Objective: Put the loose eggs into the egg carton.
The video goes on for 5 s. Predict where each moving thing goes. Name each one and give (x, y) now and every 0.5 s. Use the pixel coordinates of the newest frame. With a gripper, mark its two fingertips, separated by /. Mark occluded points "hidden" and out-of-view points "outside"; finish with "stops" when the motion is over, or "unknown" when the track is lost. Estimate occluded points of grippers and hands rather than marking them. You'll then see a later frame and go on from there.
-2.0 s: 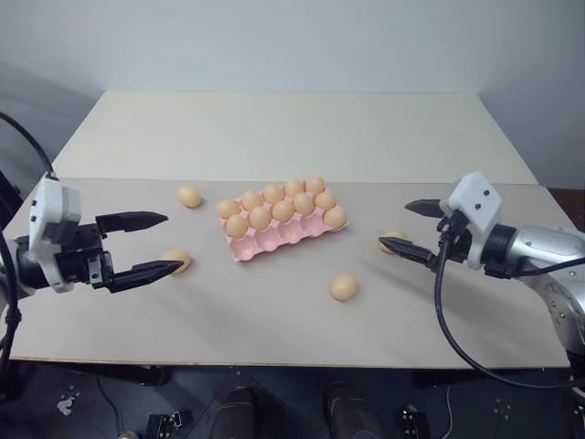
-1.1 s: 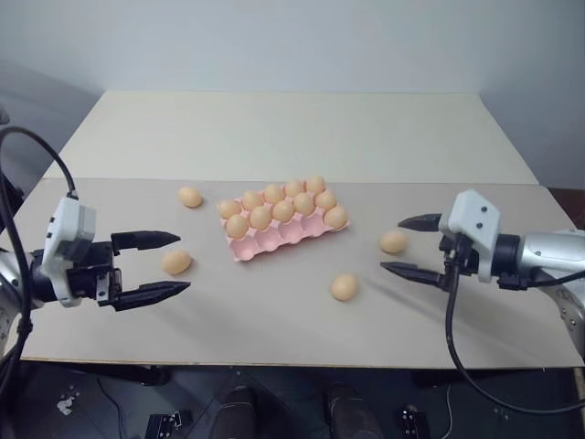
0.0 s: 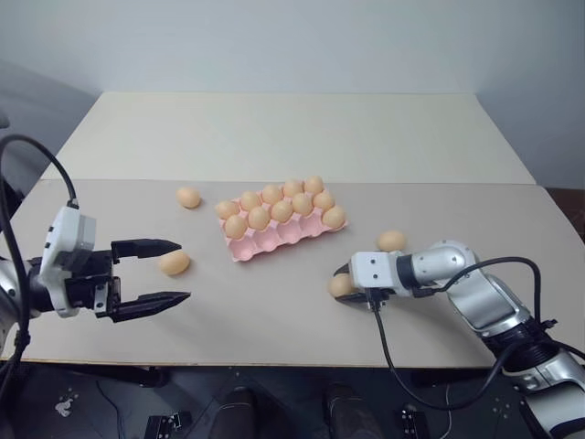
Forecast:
brown egg: (343, 285) (312, 219) (307, 220) (306, 224) (306, 227) (306, 227) (306, 227) (306, 227) (304, 227) hidden (306, 227)
brown egg: (391, 241) (388, 241) (386, 241) (386, 241) (386, 241) (387, 241) (388, 241) (385, 243) (357, 208) (282, 220) (283, 232)
left gripper: (182, 246)/(191, 294) (165, 219)/(181, 263) (164, 216)/(179, 259) (164, 220)/(179, 262) (166, 223)/(180, 266) (166, 225)/(181, 267) (168, 224)/(182, 266) (164, 226)/(179, 268) (153, 223)/(170, 265) (142, 227)/(163, 266) (135, 230)/(158, 269)
right gripper: (333, 275)/(335, 298) (306, 207)/(302, 230) (329, 208)/(320, 237) (364, 213)/(350, 250) (394, 233)/(375, 271) (419, 236)/(392, 267) (401, 233)/(379, 254) (389, 235)/(372, 252) (356, 196)/(341, 219) (285, 213)/(272, 230) (286, 197)/(266, 230)

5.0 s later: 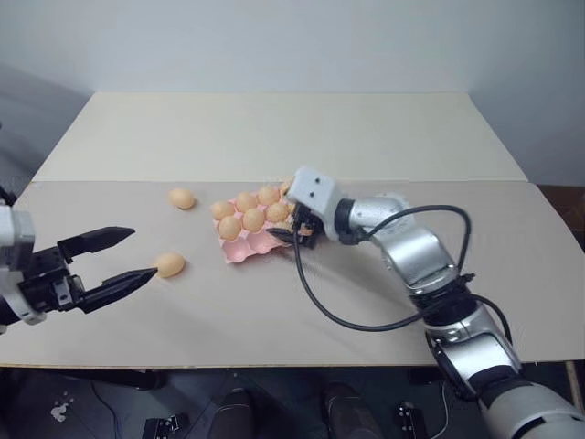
brown egg: (169, 265) (171, 264) (172, 262) (171, 257) (171, 252) (218, 217) (256, 230) (262, 240) stops
left gripper: (135, 230)/(158, 269) (115, 245)/(142, 279) (129, 253)/(154, 285) (148, 247)/(168, 273) (167, 242)/(182, 262) (218, 204)/(232, 227) (256, 219)/(267, 241) (251, 197)/(261, 234) (138, 237)/(162, 274) (114, 234)/(149, 266) (143, 198)/(176, 217)
right gripper: (286, 197)/(266, 230) (314, 209)/(299, 247) (335, 213)/(321, 256) (348, 210)/(332, 252) (362, 207)/(343, 249) (371, 211)/(352, 251) (373, 212)/(351, 251) (375, 211)/(353, 250) (371, 215)/(352, 253) (372, 214)/(353, 252) (373, 211)/(352, 248)

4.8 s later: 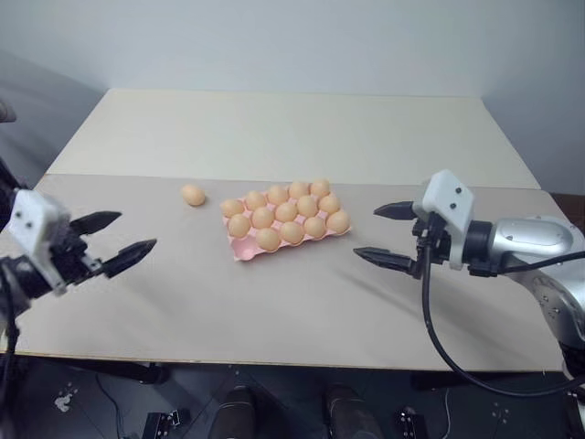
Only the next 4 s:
brown egg: (193, 195) (190, 195) (194, 197) (193, 197) (187, 202) (214, 218) (235, 230) (238, 236) (240, 242)
left gripper: (122, 213)/(157, 240) (175, 176)/(205, 184) (186, 188)/(211, 195) (189, 188)/(210, 197) (187, 194)/(207, 207) (214, 210)/(232, 227) (219, 213)/(238, 236) (195, 206)/(217, 235) (172, 199)/(196, 233)
right gripper: (373, 212)/(353, 250) (372, 209)/(351, 246) (378, 205)/(356, 244) (379, 204)/(356, 243) (383, 208)/(360, 246) (386, 210)/(362, 248) stops

